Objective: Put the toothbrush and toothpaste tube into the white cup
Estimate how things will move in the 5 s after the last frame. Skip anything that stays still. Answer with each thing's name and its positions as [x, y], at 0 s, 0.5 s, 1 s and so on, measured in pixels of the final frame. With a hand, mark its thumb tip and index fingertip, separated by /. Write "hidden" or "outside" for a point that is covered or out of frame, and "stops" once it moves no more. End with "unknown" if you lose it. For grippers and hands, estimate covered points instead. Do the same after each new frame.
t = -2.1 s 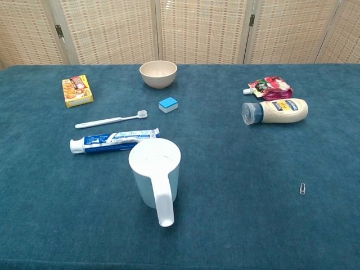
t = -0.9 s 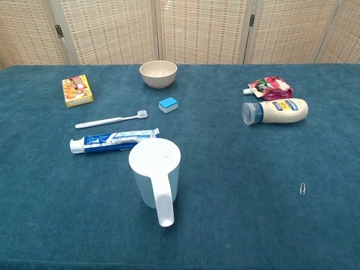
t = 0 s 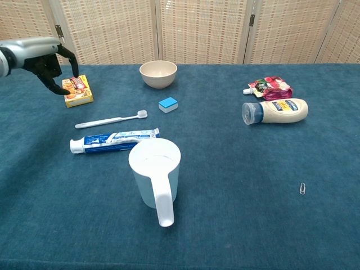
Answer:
white toothbrush: [111, 120] [111, 120] [111, 120] [112, 120] [113, 121] [113, 123] [112, 121] [115, 118] [117, 97] [134, 79] [156, 87]
left robot hand: [69, 93]/[76, 76] [93, 111]/[98, 97] [104, 120]/[107, 109] [110, 125]/[112, 115] [113, 127]/[115, 119] [115, 127]/[116, 121] [113, 124]/[115, 119] [115, 120]/[117, 116] [114, 100]/[117, 95] [128, 88]/[133, 82] [147, 101]/[155, 95]

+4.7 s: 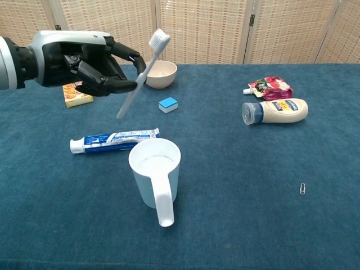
white toothbrush: [144, 74] [164, 96] [166, 120] [163, 155] [169, 159] [173, 161] stops
blue and white toothpaste tube: [114, 141] [114, 141] [114, 141] [114, 141] [114, 141] [114, 141] [114, 141] [114, 145] [115, 148] [115, 146] [116, 130]
left robot hand: [136, 86]/[143, 79] [154, 111]/[163, 105] [157, 132]/[165, 128] [149, 138]/[167, 123] [128, 108]/[145, 97] [114, 103]/[130, 93] [116, 130]/[131, 120] [119, 146]/[132, 136] [119, 151]/[132, 142] [121, 150]/[131, 140] [121, 130]/[129, 118]

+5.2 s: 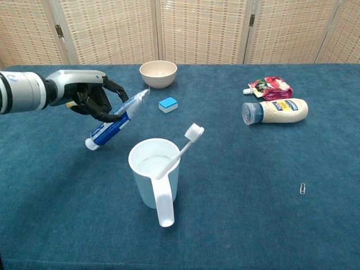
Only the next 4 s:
white toothbrush: [173, 161] [173, 161] [173, 161] [173, 161] [172, 161] [170, 159] [173, 151] stops
blue and white toothpaste tube: [118, 120] [118, 81] [122, 54] [135, 69] [148, 100] [149, 127] [154, 141] [146, 143] [145, 143]
left robot hand: [120, 118]/[128, 105] [113, 76]/[122, 61] [111, 41]/[120, 24] [126, 67]/[136, 46] [140, 101]/[151, 77] [140, 123]/[155, 96] [138, 123]/[169, 92] [93, 76]/[119, 55] [7, 78]/[22, 57]

